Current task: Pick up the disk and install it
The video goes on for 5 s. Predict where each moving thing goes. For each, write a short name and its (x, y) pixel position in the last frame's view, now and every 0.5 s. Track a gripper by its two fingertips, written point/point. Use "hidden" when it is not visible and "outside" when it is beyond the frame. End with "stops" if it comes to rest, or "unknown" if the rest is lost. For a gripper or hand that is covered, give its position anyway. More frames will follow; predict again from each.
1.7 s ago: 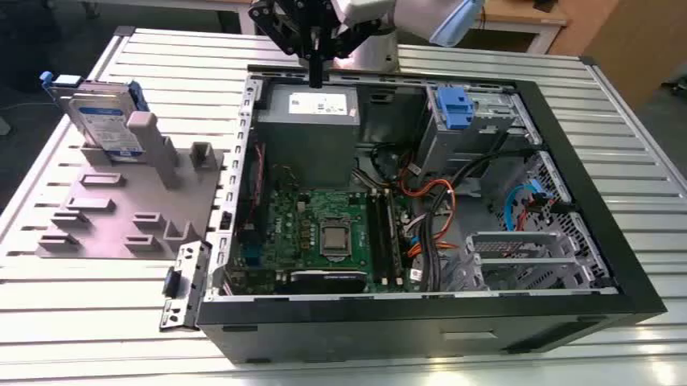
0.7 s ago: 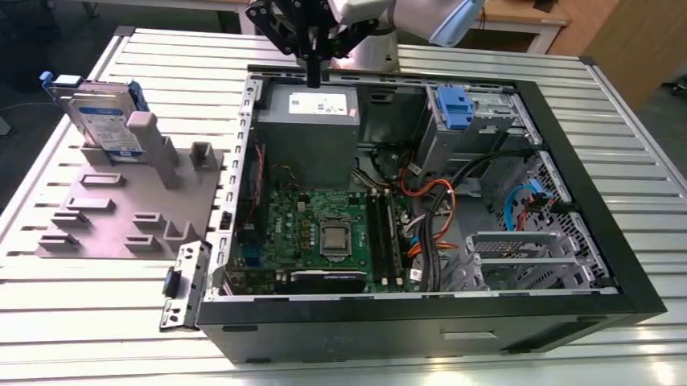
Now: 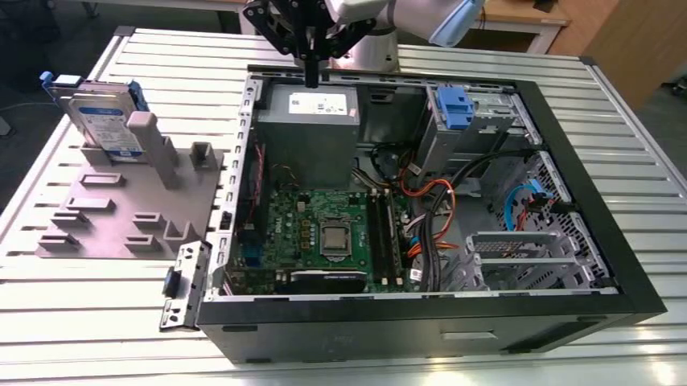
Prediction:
gripper: (317, 84)/(316, 84) (317, 84)/(316, 84) (314, 84)/(313, 84) (311, 82)/(311, 82) (311, 82)/(311, 82) (311, 82)/(311, 82) (311, 82)/(311, 82) (309, 82)/(308, 82) (302, 82)/(302, 81) (297, 81)/(297, 81) (289, 81)/(288, 81)

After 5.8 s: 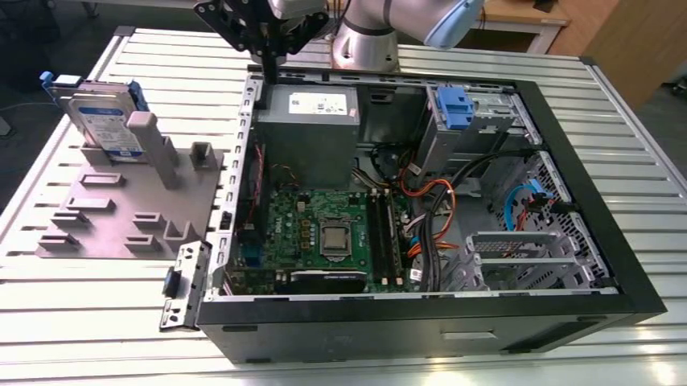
gripper: (278, 81)/(277, 81) (277, 81)/(277, 81) (275, 81)/(274, 80) (272, 80)/(271, 80) (270, 80)/(269, 80) (268, 80)/(267, 80) (266, 80)/(266, 80) (265, 80)/(265, 80) (263, 80)/(263, 80) stops

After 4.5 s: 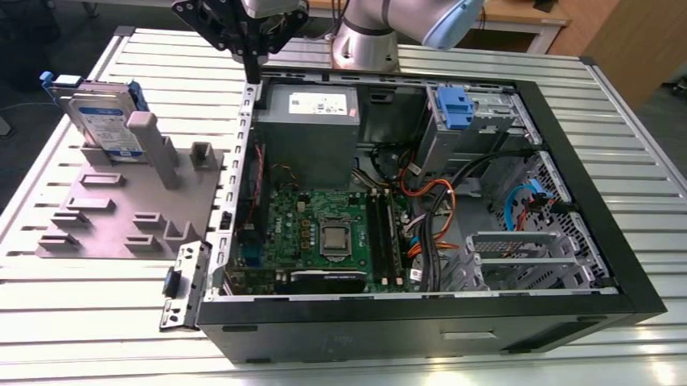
gripper: (261, 80)/(260, 80) (259, 80)/(258, 80) (257, 80)/(256, 80) (254, 80)/(254, 80) (252, 80)/(252, 80) (250, 80)/(249, 80) (249, 80)/(248, 80) (247, 80)/(246, 80) (244, 80)/(243, 80) (239, 80)/(238, 80) (233, 79)/(233, 79)

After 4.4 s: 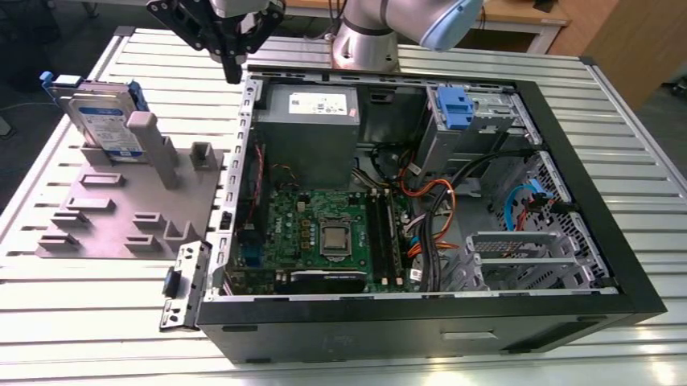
gripper: (240, 80)/(239, 80) (234, 79)/(234, 79) (230, 79)/(229, 79) (222, 76)/(222, 76) (214, 75)/(214, 75) (214, 75)/(213, 75) (214, 75)/(213, 75) (211, 75)/(211, 75) stops

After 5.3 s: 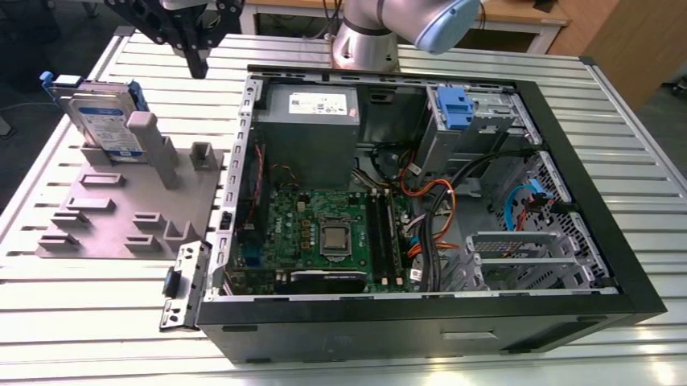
gripper: (207, 75)/(206, 75) (203, 73)/(202, 73) (197, 72)/(197, 72) (192, 72)/(191, 72) (188, 71)/(187, 71) (183, 71)/(182, 71) (179, 71)/(178, 71) stops

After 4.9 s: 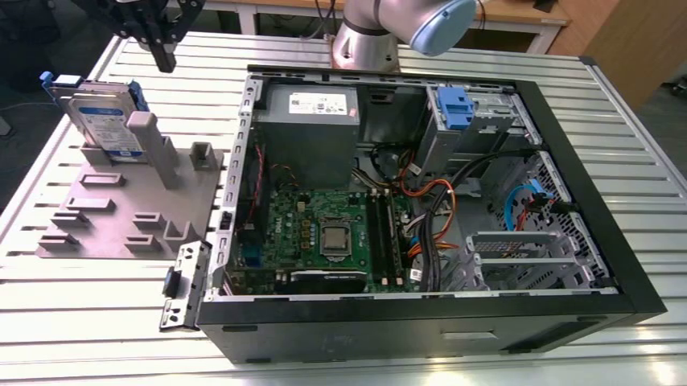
gripper: (174, 68)/(174, 68) (173, 68)/(173, 68) (173, 69)/(172, 69) (167, 67)/(167, 67) (162, 67)/(162, 67) (162, 67)/(162, 67) (161, 66)/(161, 66) (158, 66)/(158, 66) stops

